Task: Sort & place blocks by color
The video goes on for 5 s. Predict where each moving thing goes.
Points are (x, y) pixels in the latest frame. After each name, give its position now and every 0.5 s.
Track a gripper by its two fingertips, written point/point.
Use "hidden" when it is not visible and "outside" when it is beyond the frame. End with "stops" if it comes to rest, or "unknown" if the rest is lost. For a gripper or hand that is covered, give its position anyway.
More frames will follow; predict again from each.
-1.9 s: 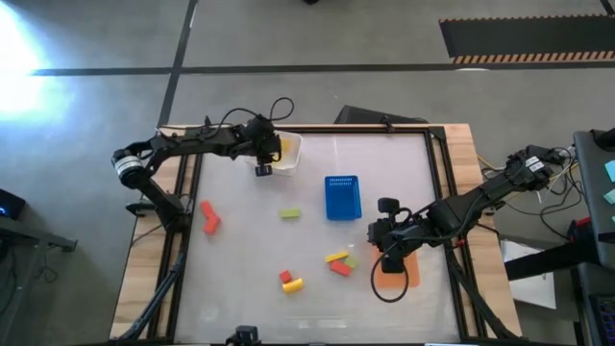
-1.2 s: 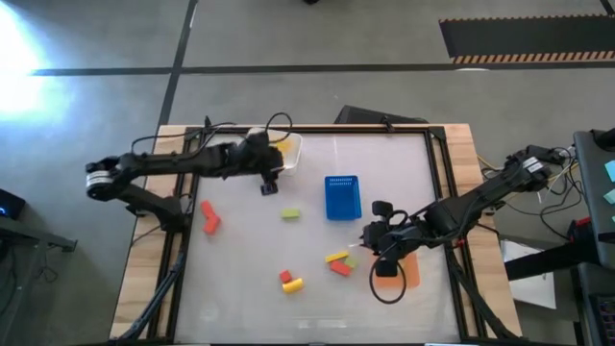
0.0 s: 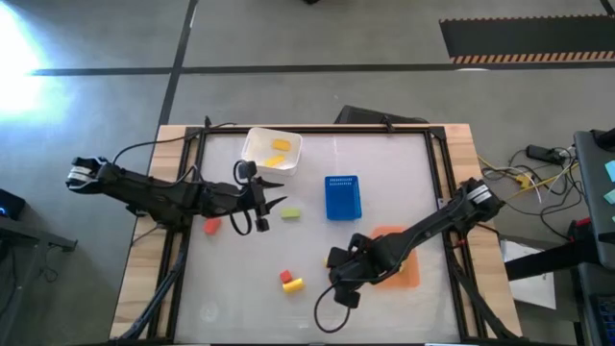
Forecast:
robot's right gripper: (342, 276)/(344, 272) (339, 280)/(342, 265) (339, 278)/(341, 264) (337, 280)/(340, 266) (336, 276)/(338, 269) (338, 259)/(339, 251) (340, 205)/(339, 198) (341, 193)/(340, 187) (341, 195)/(340, 188) (340, 194)/(340, 185) (339, 211)/(338, 205)

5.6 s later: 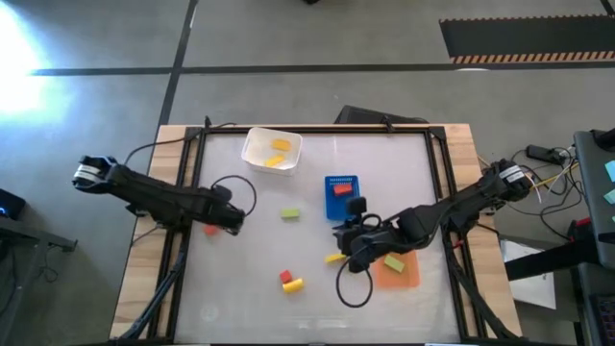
red block: (211, 224) (214, 225) (217, 227) (218, 227) (219, 228) hidden (293, 215) (299, 221) (308, 220) stops
robot's left gripper: (218, 213)/(225, 217) (209, 218)/(216, 222) (223, 221)/(230, 225) (219, 219)/(228, 225) (220, 222)/(230, 228) (240, 213)/(245, 218) (299, 213)/(300, 222) (302, 218)/(301, 227) (314, 217)/(314, 226) (316, 213)/(316, 224) (312, 211)/(314, 228)
robot's right gripper: (334, 232)/(334, 229) (334, 233)/(334, 229) (335, 233)/(335, 230) (335, 233)/(335, 230) (335, 233)/(335, 230) (332, 236)/(332, 233) (318, 241)/(319, 236) (311, 235)/(315, 218) (309, 234)/(313, 213) (310, 227)/(312, 218) (312, 227)/(314, 219)

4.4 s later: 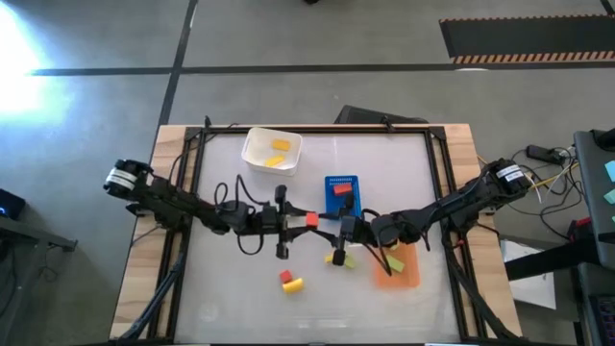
red block: (312, 220) (313, 221) hidden hidden hidden hidden (340, 202) stops
robot's left gripper: (316, 214)/(316, 223) (314, 211)/(315, 227) (291, 198)/(294, 213) (281, 185)/(286, 200) (280, 186)/(285, 201) (280, 186)/(286, 201) (279, 189)/(284, 204) (279, 196)/(284, 210) (287, 208)/(291, 221) (289, 208)/(292, 220) (291, 210)/(292, 216)
robot's right gripper: (310, 228)/(312, 217) (311, 227)/(312, 219) (329, 214)/(331, 207) (347, 206)/(348, 199) (348, 205)/(348, 199) (346, 208)/(346, 197) (346, 204)/(347, 194) (337, 219)/(338, 212) (334, 228)/(335, 222) stops

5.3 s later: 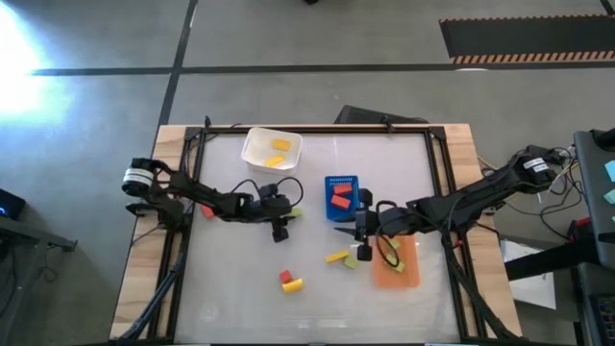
green rectangular block: (293, 212) (301, 214) (309, 215) (320, 216) (331, 219) (335, 220) (335, 220) (342, 221) hidden hidden hidden
robot's left gripper: (294, 210)/(295, 216) (314, 211)/(315, 219) (314, 214)/(315, 222) (320, 212)/(321, 221) (333, 215)/(334, 224) (335, 215)/(336, 225) (336, 216)/(337, 229) (334, 217)/(335, 237) (313, 211)/(317, 229) stops
robot's right gripper: (334, 228)/(335, 223) (337, 224)/(337, 220) (335, 225)/(336, 212) (334, 225)/(335, 206) (334, 227)/(335, 208) (335, 225)/(335, 211) (335, 223)/(335, 215) (339, 226)/(339, 218) (389, 249)/(391, 243) (386, 254)/(388, 246) (382, 256)/(384, 247)

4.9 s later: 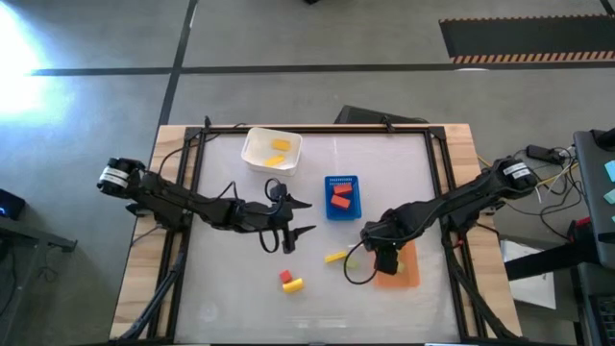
long yellow block: (336, 257) (336, 257) (336, 257) (336, 257) hidden hidden hidden hidden (313, 235) (309, 225) (309, 224)
robot's left gripper: (312, 207)/(316, 225) (312, 209)/(315, 227) (305, 203)/(308, 223) (301, 198)/(304, 218) (300, 198)/(304, 218) (300, 198)/(304, 218) (300, 198)/(304, 218) (299, 206)/(301, 226) (301, 213)/(303, 233) (315, 219)/(317, 239) (318, 221)/(319, 231)
robot's right gripper: (382, 256)/(384, 247) (383, 255)/(385, 245) (361, 247)/(362, 237) (340, 254)/(339, 243) (336, 262)/(334, 252) (333, 262)/(332, 256) (330, 255)/(330, 253) (316, 247)/(316, 245) (313, 234)/(313, 232) (311, 226)/(311, 223) (311, 226)/(311, 223)

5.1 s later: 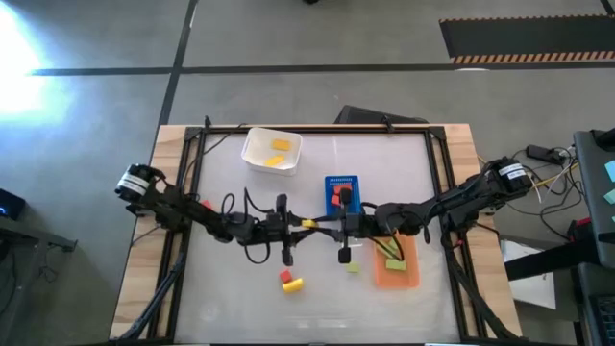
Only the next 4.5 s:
long yellow block: (309, 224) (295, 196) (283, 174) hidden hidden hidden (264, 156) stops
robot's left gripper: (318, 222)/(318, 227) (314, 215)/(315, 218) (280, 164)/(281, 166) (262, 149)/(264, 151) (260, 146)/(265, 151) (267, 153)/(272, 159) (282, 191)/(286, 199) (283, 222)/(285, 232) (282, 223)/(284, 233) (282, 217)/(284, 227)
robot's right gripper: (311, 226)/(311, 222) (313, 226)/(314, 213) (329, 211)/(332, 197) (329, 213)/(331, 199) (329, 213)/(331, 199) (330, 215)/(332, 202) (332, 226)/(334, 212) (341, 239)/(342, 225) (351, 260)/(349, 247) (356, 272)/(355, 256)

